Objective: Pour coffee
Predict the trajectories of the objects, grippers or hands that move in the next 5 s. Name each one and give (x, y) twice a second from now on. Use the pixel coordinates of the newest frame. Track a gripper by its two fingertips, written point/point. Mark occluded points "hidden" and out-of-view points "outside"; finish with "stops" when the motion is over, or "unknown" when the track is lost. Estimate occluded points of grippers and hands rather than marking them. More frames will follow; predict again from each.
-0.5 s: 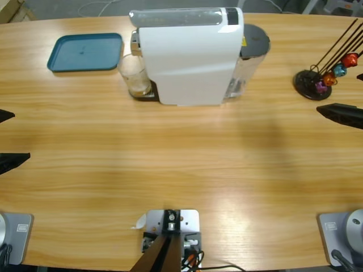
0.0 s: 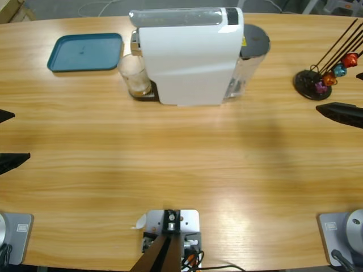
robot's left gripper: outside outside outside outside outside (25, 87)/(43, 125) (74, 45)/(96, 74) (109, 44)/(126, 70) (120, 52)/(135, 76) (133, 63)/(136, 68) (129, 64)/(129, 64)
robot's right gripper: (329, 108)/outside (329, 108)/outside (329, 108)/outside (329, 108)/outside (327, 109)/outside (321, 110)/(360, 79) (314, 113)/(352, 81) (307, 115)/(345, 84) (296, 112)/(333, 84) (294, 112)/(330, 84) (293, 114)/(330, 86)

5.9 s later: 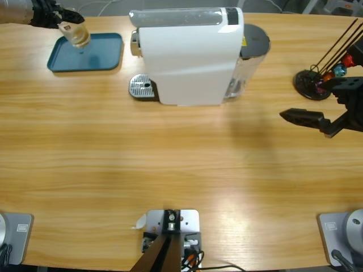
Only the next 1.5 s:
clear glass cup: (72, 28) (75, 36) (75, 40) (75, 41)
robot's left gripper: (65, 17)/(65, 17) (65, 26)/(74, 26) (57, 33)/(82, 34) (21, 22)/(52, 24)
robot's right gripper: (290, 115)/(326, 87) (280, 118)/(314, 91) (280, 119)/(314, 92) (301, 117)/(338, 89)

